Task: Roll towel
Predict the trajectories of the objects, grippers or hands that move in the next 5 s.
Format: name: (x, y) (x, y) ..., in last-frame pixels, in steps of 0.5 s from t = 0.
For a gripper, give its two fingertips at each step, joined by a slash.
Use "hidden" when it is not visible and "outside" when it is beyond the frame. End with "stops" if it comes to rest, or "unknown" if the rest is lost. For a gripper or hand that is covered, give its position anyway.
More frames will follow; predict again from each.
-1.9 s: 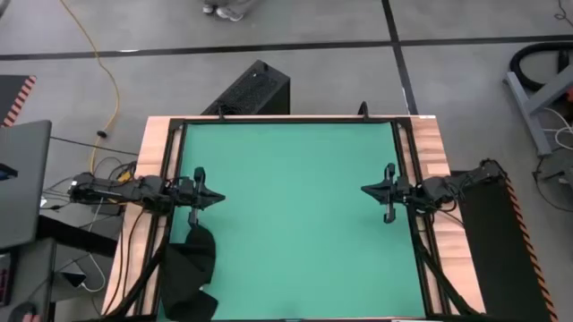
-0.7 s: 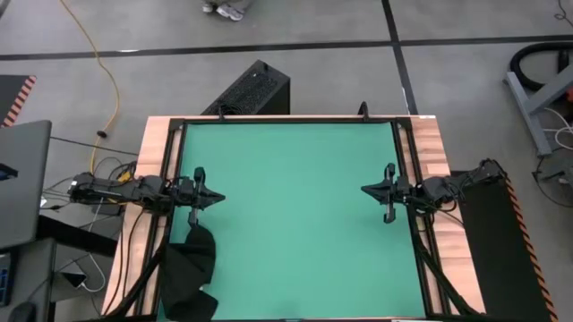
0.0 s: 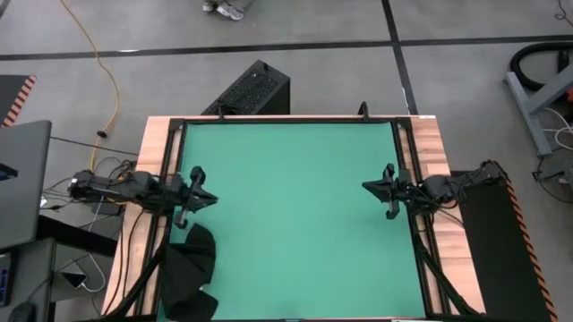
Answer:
black towel: (188, 273) (188, 273) (188, 273) (188, 273) (188, 273) (188, 273) (194, 267) (223, 239) (252, 210) (273, 201) (275, 211)
robot's left gripper: (214, 199)/(213, 201) (229, 200)/(226, 212) (217, 202)/(218, 211) (194, 205)/(199, 212) (195, 213)/(199, 221) (190, 218)/(195, 226) (198, 228)/(201, 233) (213, 218)/(213, 218) (245, 188)/(245, 188) (252, 178)/(252, 178) (267, 182)/(267, 182)
robot's right gripper: (361, 185)/(361, 184) (360, 183)/(360, 179) (359, 187)/(360, 180) (359, 189)/(360, 181) (359, 189)/(360, 181) (359, 188)/(360, 181) (359, 188)/(360, 181) (359, 189)/(360, 181) (358, 188)/(358, 181) (347, 190)/(348, 183) (300, 208)/(302, 197)

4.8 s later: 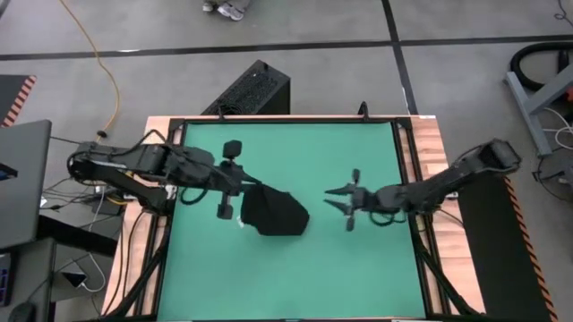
robot's left gripper: (261, 183)/(261, 183) (268, 173)/(268, 173) (267, 179)/(267, 179) (264, 180)/(264, 180) (267, 178)/(267, 178) (267, 179)/(267, 179) (254, 181)/(254, 184) (247, 192)/(246, 201) (264, 202)/(261, 207) (259, 195)/(261, 203) (260, 198)/(263, 206)
robot's right gripper: (321, 200)/(322, 191) (282, 225)/(283, 214) (271, 218)/(274, 207) (273, 214)/(276, 203) (271, 213)/(273, 202) (271, 210)/(271, 209) (281, 199)/(281, 199) (287, 194)/(287, 194) stops

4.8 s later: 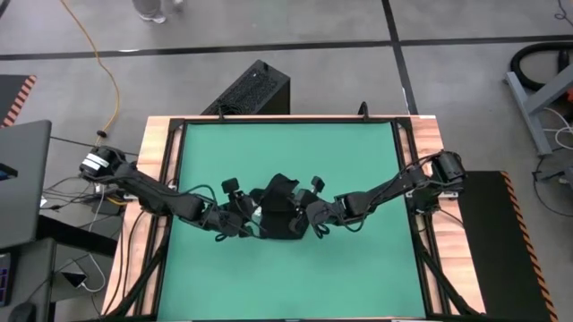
black towel: (278, 208) (278, 208) (278, 208) (272, 184) (267, 160) (264, 143) (273, 159) (270, 180) (258, 185) (251, 181) (247, 179)
robot's left gripper: (259, 196)/(261, 204) (261, 197)/(264, 205) (263, 196)/(264, 199) (259, 189)/(259, 189) (229, 145)/(229, 145) (197, 107)/(197, 107) (206, 135)/(206, 135) (210, 171)/(210, 171) (184, 122)/(184, 122) (186, 134)/(186, 134) (190, 141)/(190, 141)
robot's right gripper: (286, 196)/(286, 196) (285, 197)/(285, 197) (285, 197)/(285, 197) (285, 197)/(285, 197) (298, 156)/(298, 156) (316, 114)/(316, 114) (313, 155)/(313, 154) (318, 177)/(318, 177) (322, 118)/(322, 118) (307, 131)/(308, 130) (302, 134)/(302, 134)

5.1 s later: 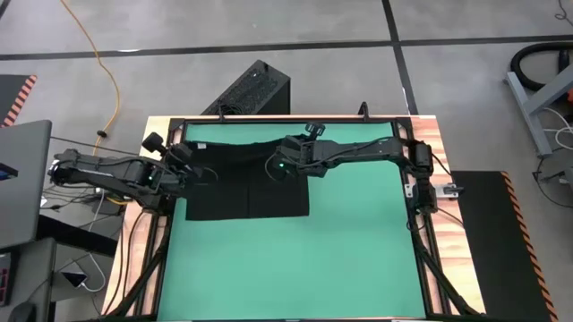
black towel: (247, 180) (247, 179) (247, 177) (247, 176) (246, 183) (245, 194) (238, 205) (232, 210) stops
robot's left gripper: (190, 141)/(190, 141) (183, 134)/(186, 137) (186, 123)/(192, 129) (228, 172)/(230, 176) (252, 188)/(252, 188) (262, 205)/(262, 205) (222, 225)/(222, 225) (226, 220)/(226, 220) stops
robot's right gripper: (301, 134)/(302, 134) (293, 128)/(295, 123) (298, 117)/(303, 109) (282, 152)/(282, 143) (293, 161)/(293, 154) (298, 149)/(298, 145) (271, 160)/(271, 156) (251, 194)/(248, 183) (252, 185)/(250, 175) (253, 188)/(251, 178) (252, 184)/(252, 181)

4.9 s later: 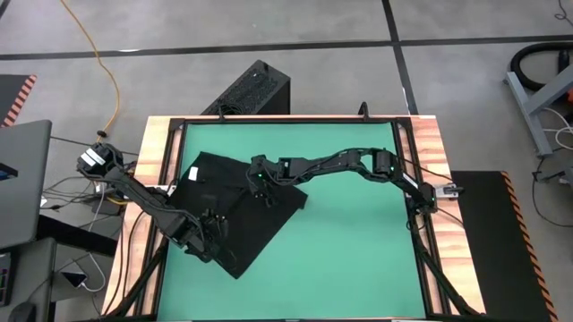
black towel: (232, 210) (233, 210) (249, 199) (259, 201) (268, 203) (274, 204) (274, 201) (273, 203) (271, 205) stops
robot's left gripper: (227, 221)/(227, 221) (230, 223)/(230, 223) (227, 222)/(227, 222) (227, 221)/(227, 221) (241, 225)/(241, 225) (241, 226)/(241, 226) (232, 223)/(232, 223) (229, 225)/(229, 225) (224, 231)/(224, 231) stops
robot's right gripper: (253, 185)/(251, 181) (253, 170)/(253, 169) (287, 143)/(287, 143) (324, 158)/(324, 158) (320, 196)/(320, 196) (326, 185)/(326, 185) (329, 167)/(329, 167) (346, 178)/(351, 170) (295, 188)/(299, 178) (275, 185)/(277, 175) (273, 184)/(275, 176)

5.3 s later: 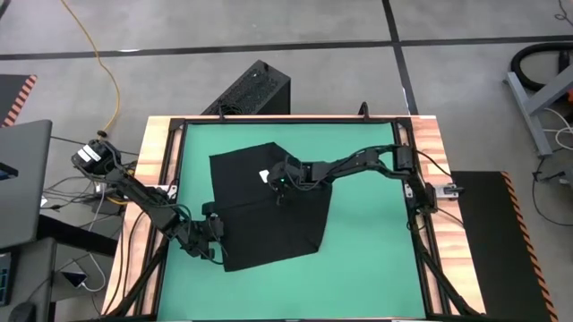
robot's left gripper: (223, 232)/(223, 232) (223, 232)/(223, 232) (223, 232)/(223, 232) (223, 232)/(223, 232) (222, 232)/(222, 232) (224, 231)/(224, 232) (223, 232)/(222, 236) (226, 246)/(225, 250) stops
robot's right gripper: (273, 185)/(274, 177) (276, 179)/(277, 177) (284, 161)/(284, 160) (306, 148)/(306, 148) (323, 140)/(326, 137) (319, 134)/(327, 126) (292, 205)/(289, 193) (288, 234)/(282, 223) (288, 228)/(283, 217) (288, 227)/(286, 221) (292, 224)/(291, 221)

